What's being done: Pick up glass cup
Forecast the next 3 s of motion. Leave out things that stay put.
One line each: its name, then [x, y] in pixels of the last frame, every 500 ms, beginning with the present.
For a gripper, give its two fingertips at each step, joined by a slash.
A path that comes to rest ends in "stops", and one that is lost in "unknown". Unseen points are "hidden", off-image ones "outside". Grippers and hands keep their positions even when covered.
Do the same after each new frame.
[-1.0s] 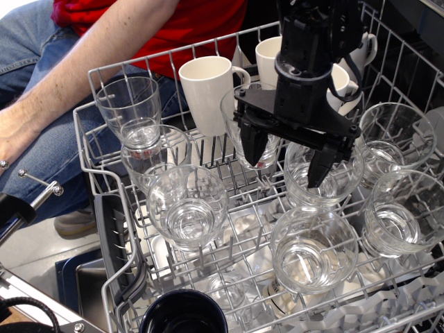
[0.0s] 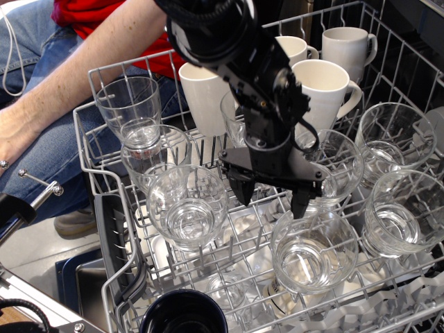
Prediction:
clear glass cup: [314, 251] [314, 251] [314, 251] [314, 251] [314, 251] [325, 245] [320, 250]
black robot gripper: [246, 205]/[298, 219] [257, 221]/[307, 236] [264, 222]/[314, 239] [273, 223]/[321, 240] [271, 229]/[307, 243] [280, 233]/[295, 239] [273, 241]/[286, 246]

